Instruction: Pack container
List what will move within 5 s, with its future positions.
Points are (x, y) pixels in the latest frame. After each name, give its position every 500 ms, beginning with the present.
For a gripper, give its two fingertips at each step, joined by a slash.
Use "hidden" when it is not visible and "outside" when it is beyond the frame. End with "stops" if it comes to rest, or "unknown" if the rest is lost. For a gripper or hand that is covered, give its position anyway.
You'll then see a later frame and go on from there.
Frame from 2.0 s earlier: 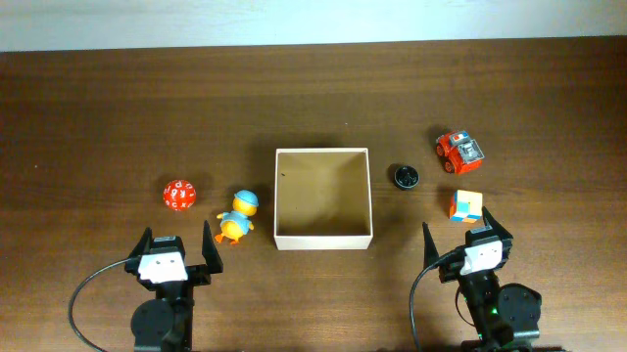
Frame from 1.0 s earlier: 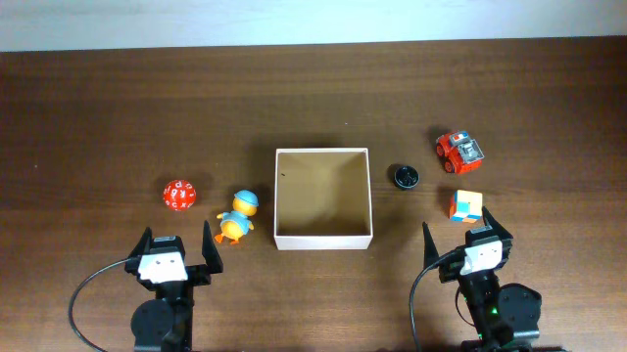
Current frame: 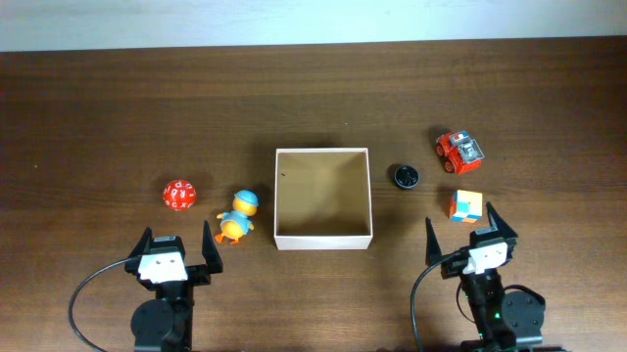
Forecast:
robot's right gripper: (429, 219)/(481, 205) (421, 220)/(473, 201) (431, 221)/(487, 200) (416, 173)/(465, 147) (412, 154)/(458, 145) (435, 128)/(486, 124) (459, 115)/(511, 110) (441, 136)/(486, 127) (434, 149)/(476, 142) (445, 154)/(480, 153) (445, 155)/(472, 159)

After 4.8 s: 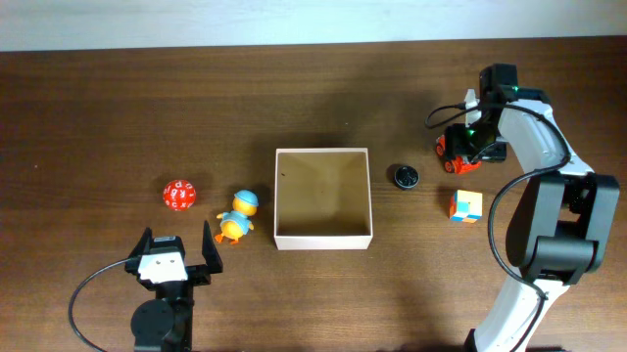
red toy truck: (459, 153) (458, 154) (458, 154) (458, 154) (458, 154) (457, 154) (447, 131) (425, 103) (367, 92) (308, 137) (298, 151)
robot's right gripper: (446, 156)/(475, 157) (444, 151)/(471, 159) (444, 148)/(471, 148) (445, 149)/(469, 148) (446, 153)/(465, 151) (447, 153)/(465, 151) (447, 138)/(465, 136) (419, 92)/(431, 93) (362, 90)/(365, 89) (281, 149)/(292, 144) (290, 151)/(307, 148)

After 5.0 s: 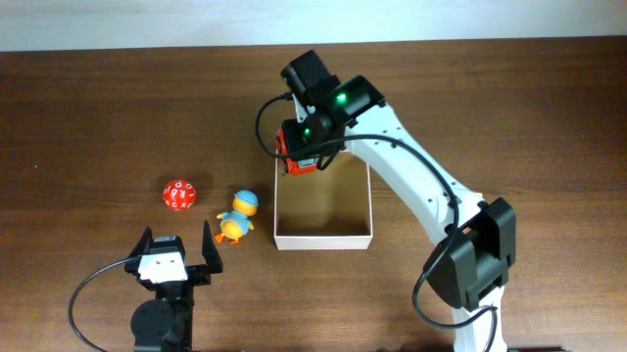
red toy truck: (298, 151) (304, 159) (303, 168) (298, 178) (293, 182) (292, 185) stops
robot's right gripper: (290, 151)/(307, 148) (298, 158)/(315, 156) (292, 168)/(309, 166) (293, 176)/(310, 174) (282, 183)/(299, 181) (280, 182)/(298, 179) (277, 179)/(303, 175) (323, 169)/(336, 167) (316, 203)/(328, 201) (299, 222)/(311, 218) (287, 206)/(298, 202)

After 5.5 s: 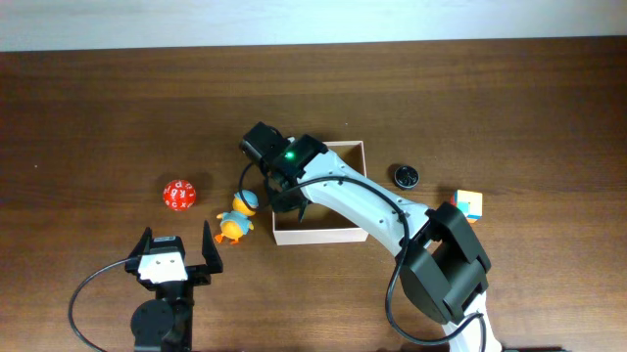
robot's right gripper: (289, 200)/(301, 195) (299, 211)/(311, 206) (305, 176)/(317, 171) (330, 172)/(342, 169) (324, 178)/(336, 175) (313, 178)/(324, 174) (308, 179)/(319, 174) (306, 170)/(317, 165) (307, 158)/(321, 154) (369, 139)/(390, 137) (425, 142)/(454, 142)

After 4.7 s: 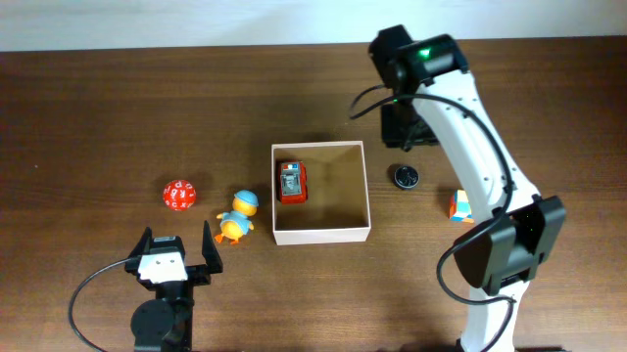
multicoloured puzzle cube: (466, 206) (466, 206) (466, 206) (466, 206) (466, 206) (462, 206) (458, 203) (457, 194) (456, 185) (415, 140) (337, 147)
robot's right gripper: (400, 144)/(423, 143) (447, 141)/(487, 144) (452, 187)/(487, 196) (445, 198)/(478, 205) (441, 201)/(479, 205) (439, 205)/(474, 208) (445, 205)/(469, 208) (446, 203)/(468, 205) (444, 180)/(466, 182) (411, 128)/(429, 127) (330, 148)/(347, 139)

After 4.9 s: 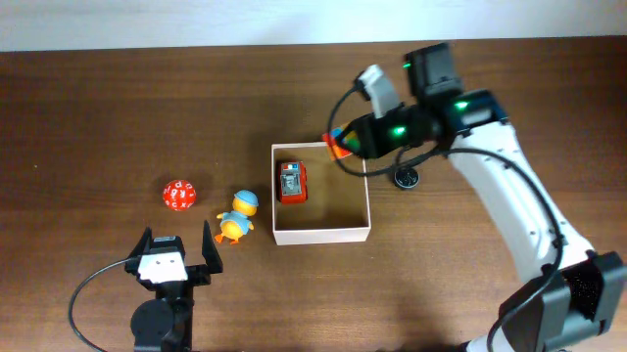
multicoloured puzzle cube: (339, 143) (330, 163) (331, 169) hidden hidden hidden (332, 179) (334, 179) (335, 180) (346, 176) (353, 172)
robot's right gripper: (337, 142)/(353, 134) (317, 163)/(335, 155) (317, 170)/(336, 165) (327, 163)/(346, 159) (325, 163)/(353, 157) (323, 174)/(329, 172) (313, 181)/(318, 179) (308, 180)/(313, 177) (309, 185)/(314, 183) (325, 173)/(329, 171) (328, 163)/(332, 161)

